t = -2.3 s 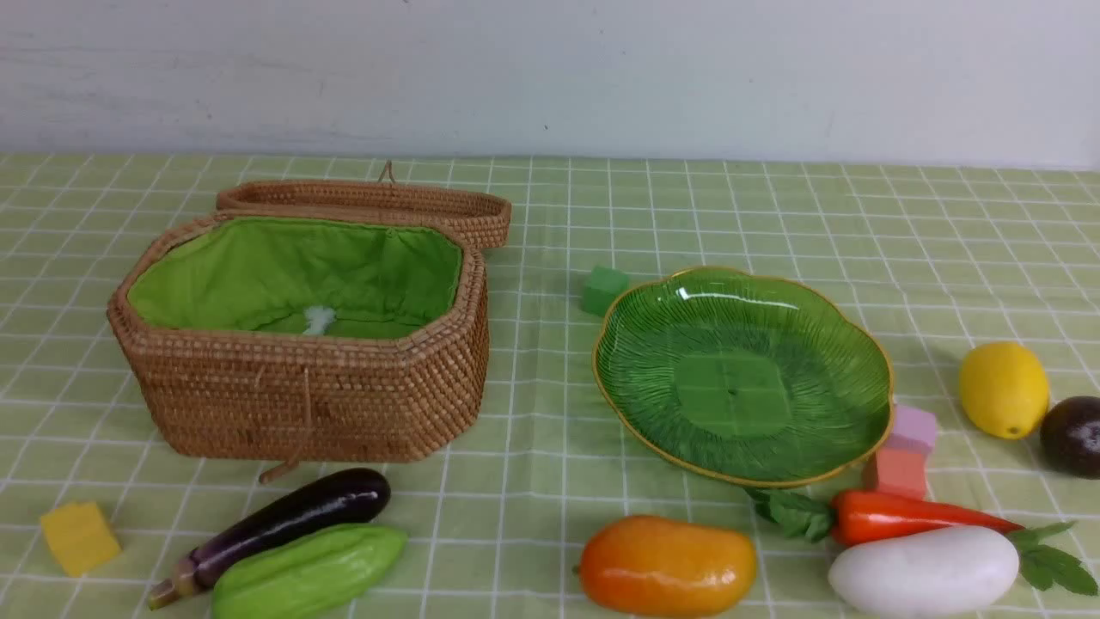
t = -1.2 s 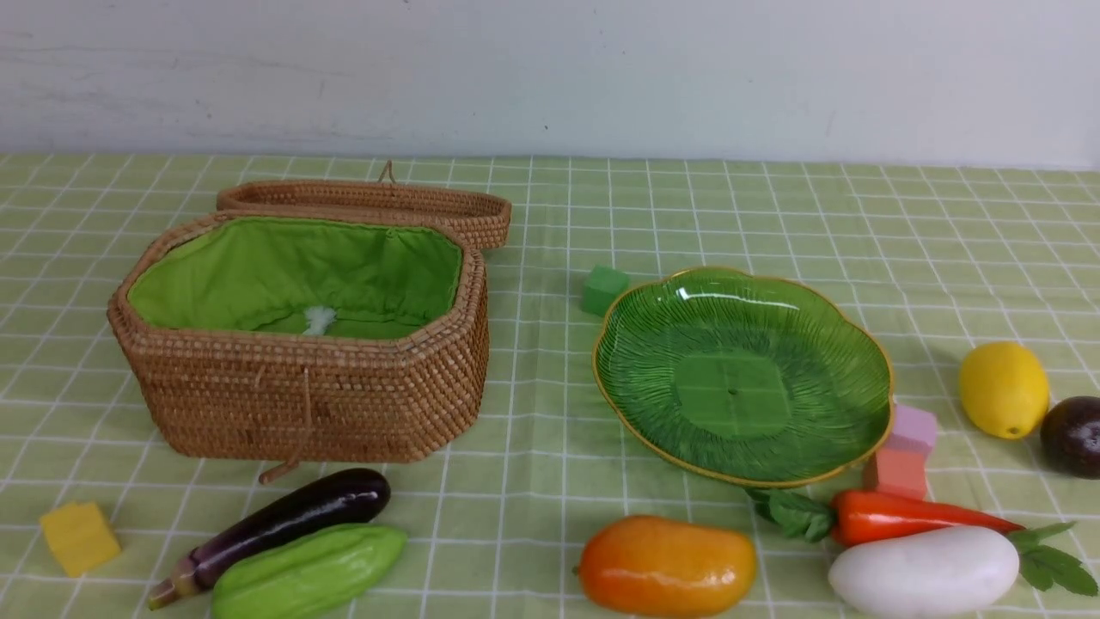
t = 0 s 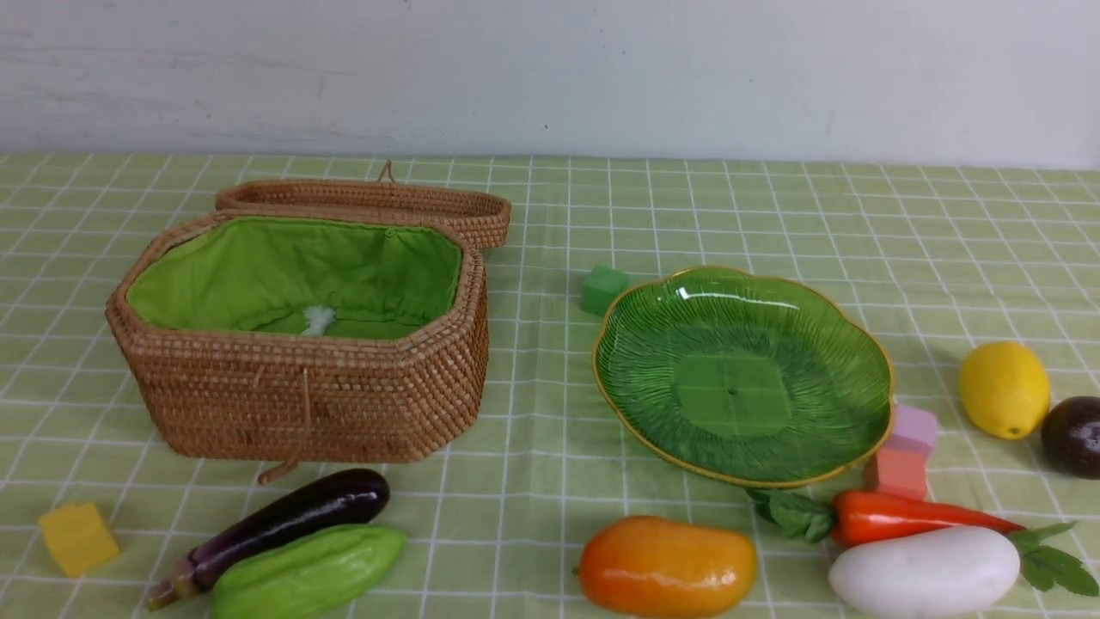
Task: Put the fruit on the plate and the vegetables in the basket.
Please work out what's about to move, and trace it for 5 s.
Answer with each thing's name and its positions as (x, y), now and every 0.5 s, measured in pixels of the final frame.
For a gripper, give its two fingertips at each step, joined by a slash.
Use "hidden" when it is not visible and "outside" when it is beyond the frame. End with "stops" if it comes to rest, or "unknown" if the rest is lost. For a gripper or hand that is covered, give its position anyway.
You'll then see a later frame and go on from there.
light green gourd: (308, 573) (308, 573) (308, 573) (308, 573) (308, 571) (313, 568) (323, 569) (329, 504) (330, 229) (291, 246) (306, 334)
robot's left gripper: outside outside (132, 427)/(176, 424) (270, 499)/(339, 536) (287, 528)/(337, 586) (306, 534)/(352, 589) (316, 555)/(359, 602) (322, 527)/(367, 570) (269, 175)/(328, 213) (272, 195)/(321, 238) (239, 259)/(315, 313)

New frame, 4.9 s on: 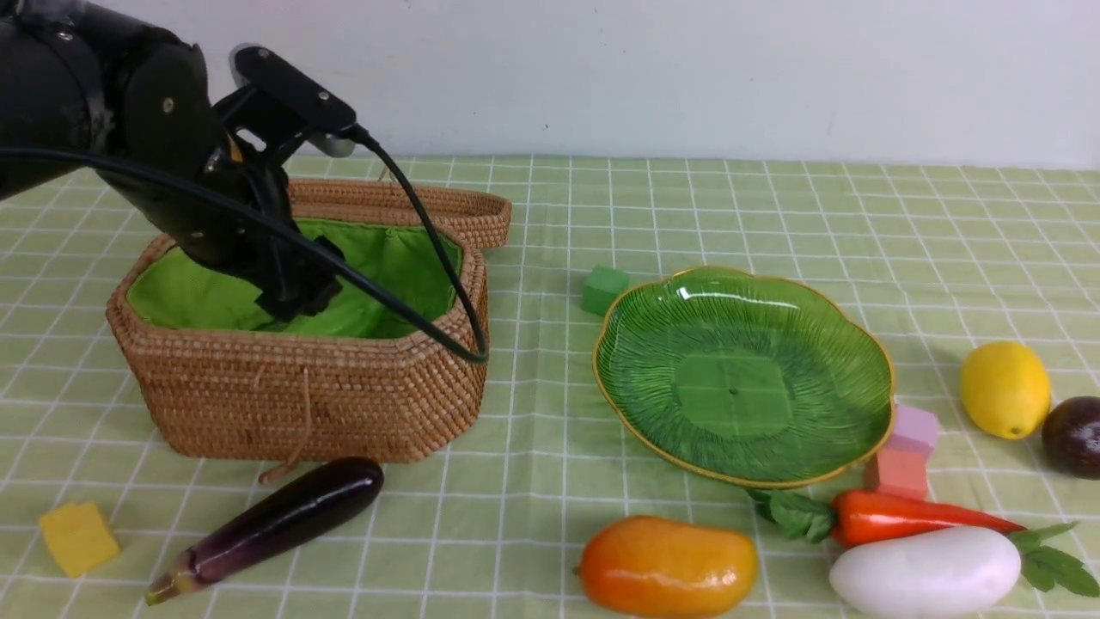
purple eggplant: (273, 526) (273, 526) (275, 529) (268, 541) (296, 301) (337, 234) (346, 317) (340, 349) stops
robot's left gripper: (244, 244)/(319, 299) (241, 401)/(300, 461) (271, 515)/(319, 569) (277, 531)/(309, 565) (280, 251)/(319, 290) (332, 233)/(369, 268) (277, 180)/(354, 231) (92, 312)/(111, 315) outside outside (72, 445)/(72, 445)

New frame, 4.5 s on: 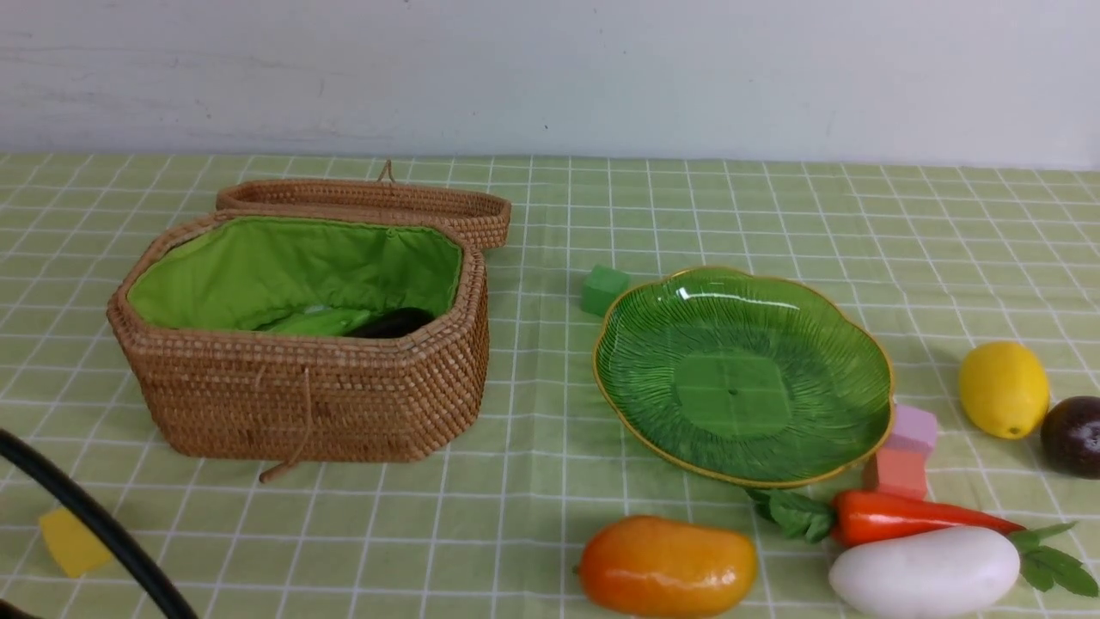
robot's left gripper: outside (51, 435)/(51, 435) outside outside outside stops
robot's right gripper: outside outside outside outside outside outside outside outside outside (951, 583)/(975, 555) (965, 615)/(951, 504)

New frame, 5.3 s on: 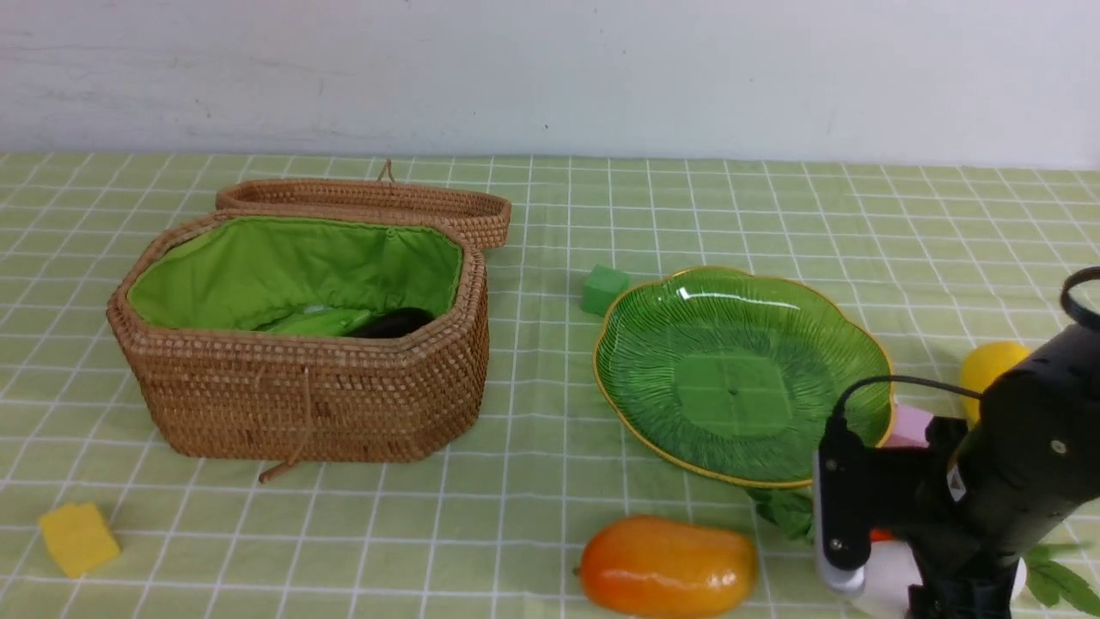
white radish with leaves: (952, 578) (949, 575) (940, 569) (940, 569) (934, 563) (933, 563) (934, 570) (839, 491) (546, 232) (394, 163) (312, 202)
robot's right gripper: outside/(911, 535) (913, 603)/(909, 535) (544, 99)/(544, 99) (259, 154)/(259, 153) (749, 213)/(761, 174) outside/(985, 550) (944, 604)/(934, 501) outside/(924, 551) (613, 287)/(647, 201) (247, 197)/(289, 136) (322, 203)/(384, 133)

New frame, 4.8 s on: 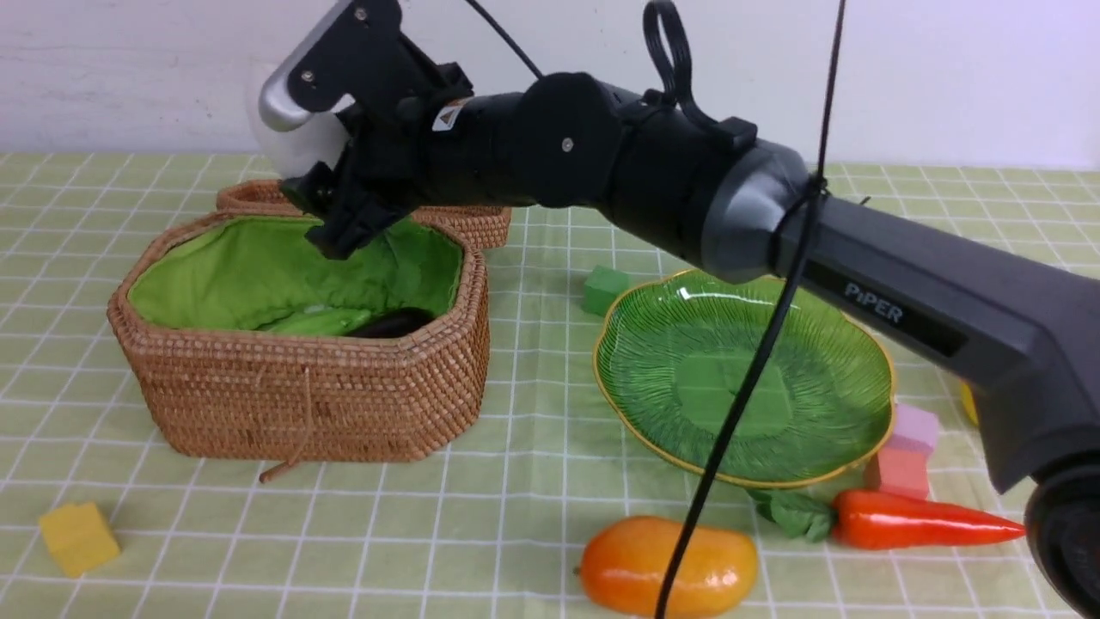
white radish with leaves: (327, 163) (284, 279) (280, 300) (286, 296) stops
orange mango: (667, 566) (667, 566) (667, 566) (667, 566) (677, 440) (728, 353) (745, 351) (733, 351) (729, 351) (737, 354) (742, 351)
robot's right gripper: (296, 190)/(344, 127) (474, 188)/(518, 119) (703, 602)/(699, 491) (691, 617)/(692, 513) (668, 575)/(679, 486) (734, 343)/(792, 310) (728, 372)/(797, 355) (835, 349)/(903, 328) (982, 547)/(981, 468) (928, 551)/(931, 490) (921, 564)/(922, 525)

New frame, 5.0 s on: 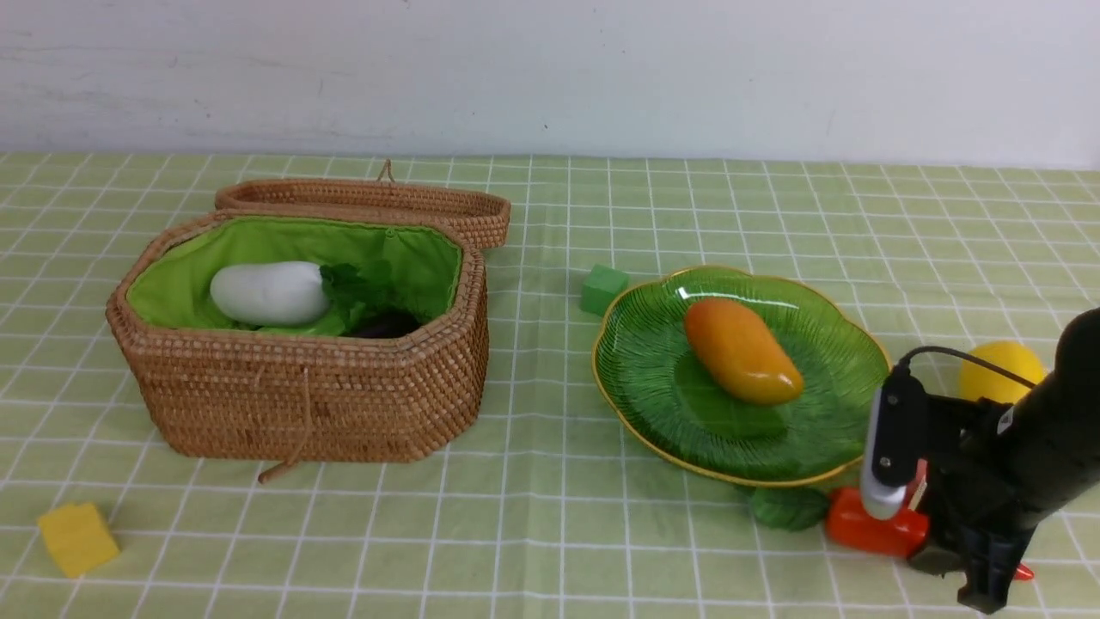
red carrot with leaves: (885, 530) (642, 311) (422, 182) (340, 182) (339, 227) (339, 273) (339, 282) stops
dark purple round fruit: hidden (1079, 437) hidden hidden hidden (1079, 437) (1064, 427) (1067, 429) (1091, 391) (913, 345) (763, 340)
yellow lemon: (1004, 390) (1004, 390) hidden hidden hidden (1004, 390) (987, 383) (980, 380) (991, 386) (1016, 394) (1026, 398)
robot's right gripper: (921, 564)/(922, 525) (795, 470)/(798, 421) (375, 169)/(404, 145) (363, 233)/(428, 197) outside outside (1092, 393)/outside (1057, 400)/outside (1060, 386)/outside (957, 213)/(1023, 254) (699, 346)/(760, 342)

